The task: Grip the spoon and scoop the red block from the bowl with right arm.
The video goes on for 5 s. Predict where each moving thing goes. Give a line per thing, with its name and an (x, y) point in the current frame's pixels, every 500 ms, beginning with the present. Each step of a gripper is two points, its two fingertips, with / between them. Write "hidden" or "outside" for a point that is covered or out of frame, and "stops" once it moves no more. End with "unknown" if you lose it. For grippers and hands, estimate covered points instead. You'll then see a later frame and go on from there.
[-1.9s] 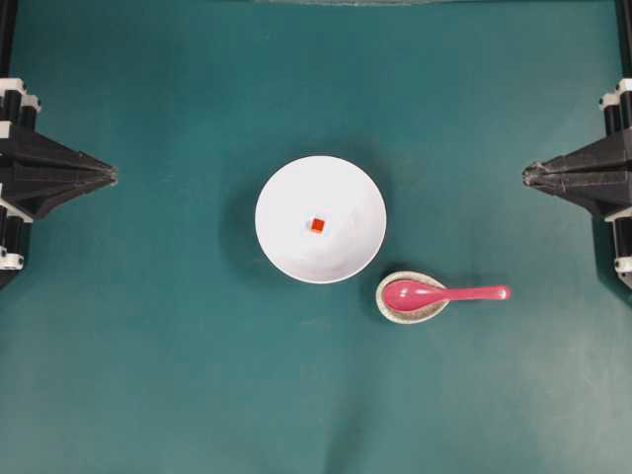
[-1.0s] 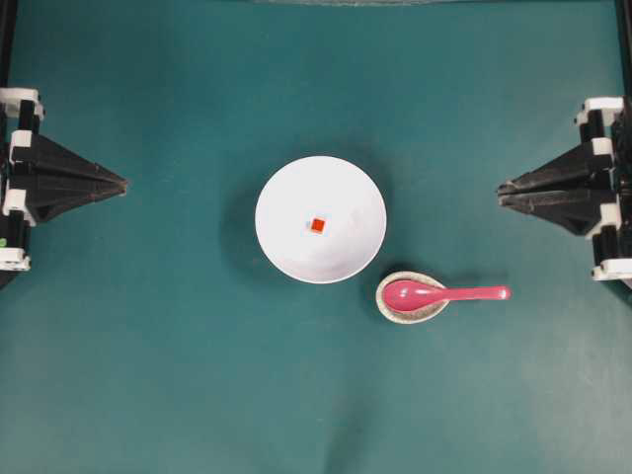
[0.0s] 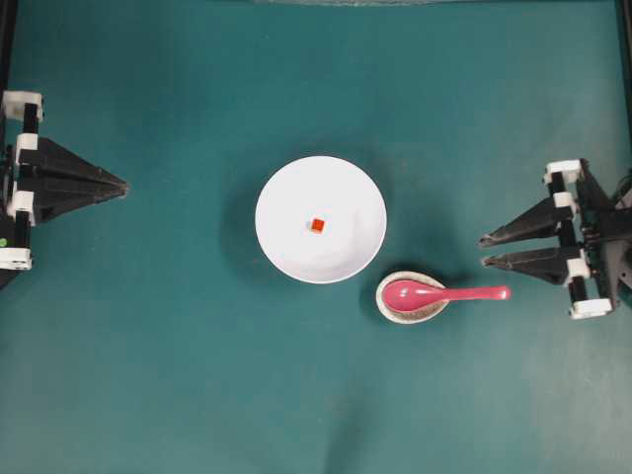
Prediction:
right gripper: (479, 242)/(482, 261) (466, 240)/(468, 279) (460, 263)/(463, 301) (458, 269)/(460, 308) (458, 272)/(460, 310) (457, 277)/(459, 313) (457, 281)/(458, 309) stops

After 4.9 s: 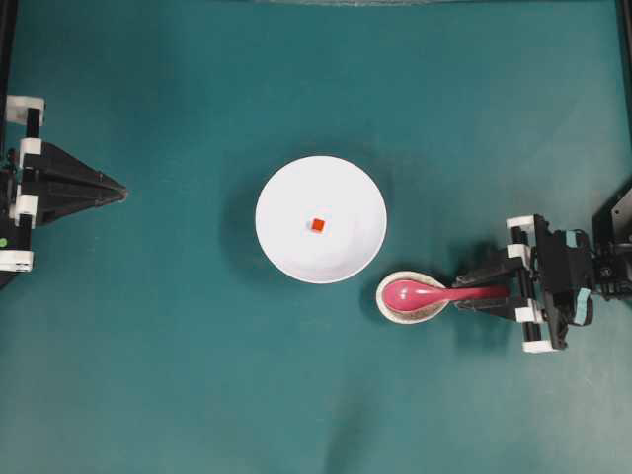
pink spoon: (442, 294) (442, 294) (441, 292) (439, 279) (435, 226) (423, 195) (394, 202) (373, 215) (367, 217) (361, 218) (341, 214)
small red block: (317, 225) (317, 225) (317, 225) (317, 225) (317, 225) (317, 225) (317, 225) (317, 225) (317, 225) (317, 225) (302, 223)
right gripper: (454, 282)/(454, 305) (454, 282)/(455, 305) (455, 279)/(456, 300) (457, 265)/(457, 286) (458, 210)/(458, 233) (451, 177)/(451, 201) (423, 183)/(422, 205) (397, 194)/(397, 215) (388, 197)/(388, 217) (379, 199)/(380, 219) (358, 198)/(359, 217)

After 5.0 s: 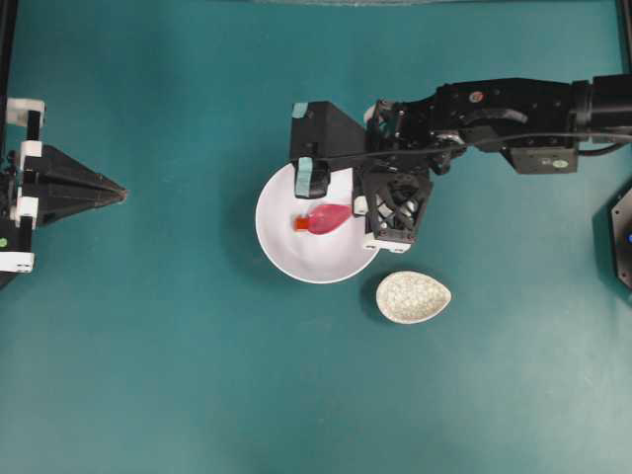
pink spoon: (341, 214) (323, 210) (314, 213) (308, 214) (308, 213) (310, 208) (317, 205) (345, 204) (362, 204) (360, 196) (358, 187)
small red block: (301, 223) (280, 221) (277, 219) (274, 217) (274, 216) (273, 211) (274, 207) (301, 203) (321, 201) (318, 193) (313, 183)
right gripper: (357, 198)/(358, 217) (340, 195)/(341, 214) (333, 196)/(334, 216) (327, 197)/(328, 217) (327, 197)/(328, 216) (327, 193)/(327, 212) (334, 191)/(333, 211) (363, 191)/(360, 212) (380, 192)/(378, 214) (382, 183)/(379, 206) (381, 170)/(378, 195)

